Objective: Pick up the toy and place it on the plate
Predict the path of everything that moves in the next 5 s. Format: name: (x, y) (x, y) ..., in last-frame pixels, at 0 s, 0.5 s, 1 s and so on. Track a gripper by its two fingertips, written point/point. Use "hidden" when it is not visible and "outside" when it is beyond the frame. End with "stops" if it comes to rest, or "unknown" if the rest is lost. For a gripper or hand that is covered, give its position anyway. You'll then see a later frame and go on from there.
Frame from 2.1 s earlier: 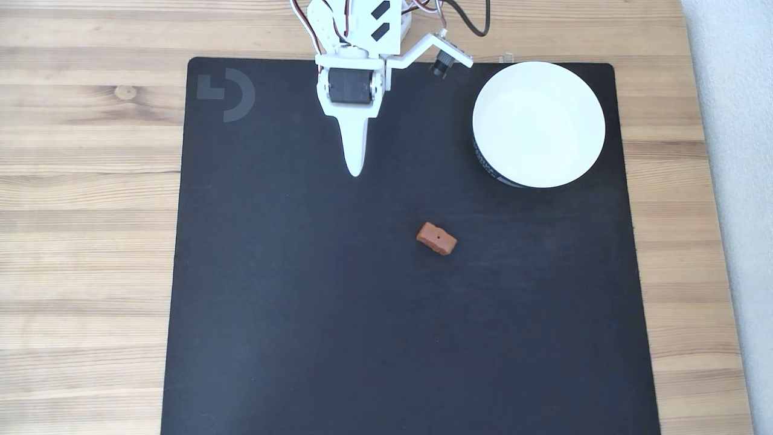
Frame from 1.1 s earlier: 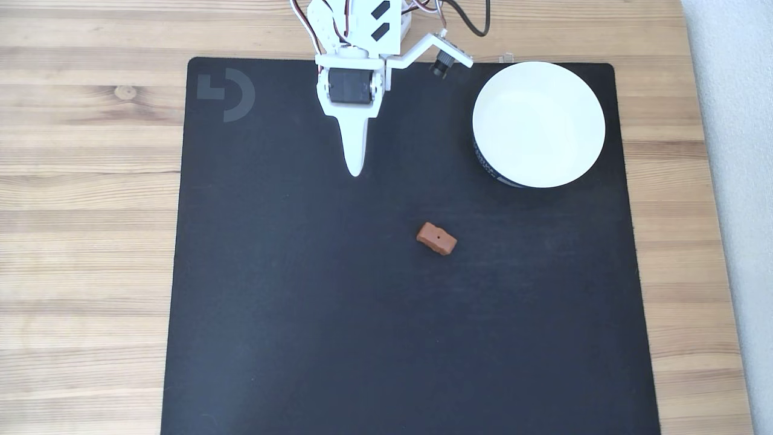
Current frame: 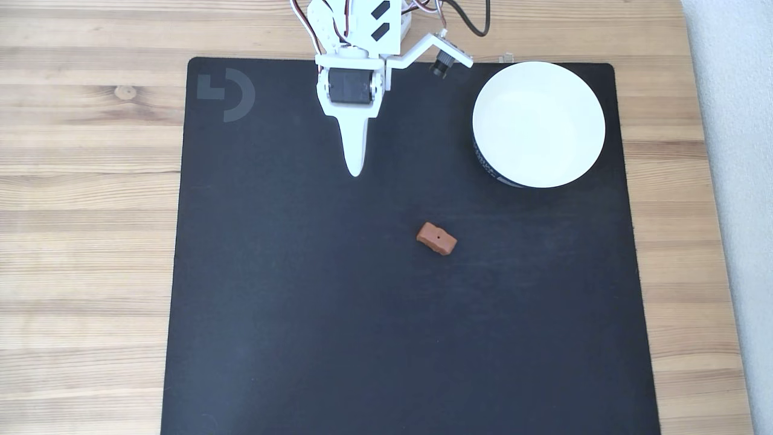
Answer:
gripper: (356, 176)/(356, 176) (356, 176)/(356, 176) (356, 176)/(356, 176) (356, 176)/(356, 176) (356, 176)/(356, 176) (359, 171)/(359, 171) (415, 199)/(415, 199) (471, 251)/(471, 251) (460, 241)/(460, 241) (445, 229)/(445, 230) (440, 223)/(440, 237)

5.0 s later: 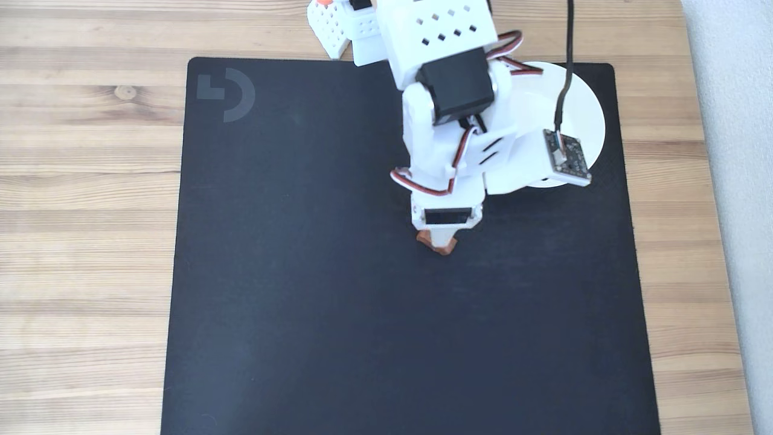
brown toy block: (437, 238) (437, 238) (437, 238) (437, 238) (437, 238) (437, 238) (437, 238) (437, 238) (447, 238) (470, 237) (494, 236)
gripper: (440, 223)/(440, 237) (448, 231)/(446, 286) (447, 220)/(426, 270) (450, 223)/(416, 249) (462, 220)/(427, 249) (456, 224)/(424, 251) (456, 226)/(426, 253) (452, 224)/(423, 250) (450, 225)/(436, 238) (448, 228)/(444, 232) (475, 242)/(471, 246)

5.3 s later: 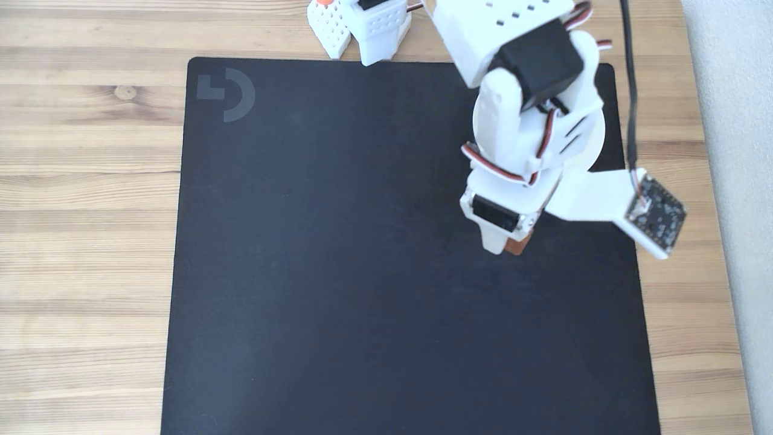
brown toy block: (508, 236) (618, 144) (592, 94) (535, 87) (529, 105) (549, 130) (569, 156) stops
gripper: (519, 236)/(514, 241) (633, 156)/(631, 162) (603, 98)/(606, 103) (546, 87)/(549, 91) (518, 107)/(520, 111) (518, 110)/(529, 129) (549, 128)/(550, 131) (465, 152)/(464, 152) (389, 178)/(389, 178) (368, 186)/(368, 186) (364, 176)/(364, 176)

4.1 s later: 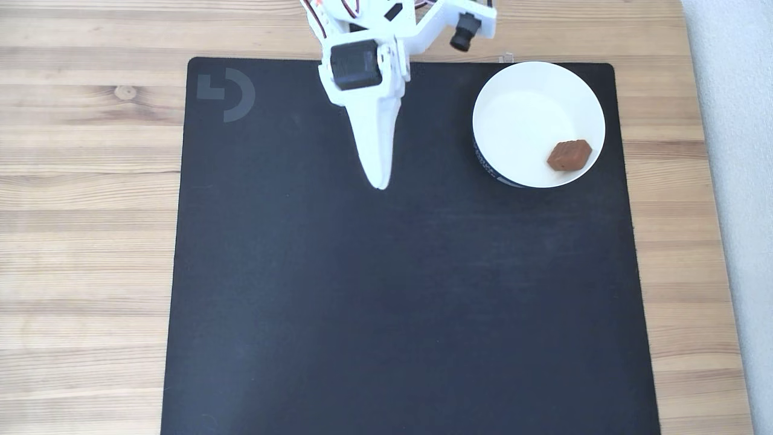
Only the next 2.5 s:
gripper: (383, 186)/(382, 186) (367, 183)/(366, 183) (365, 176)/(365, 176) (355, 176)/(355, 176) stops

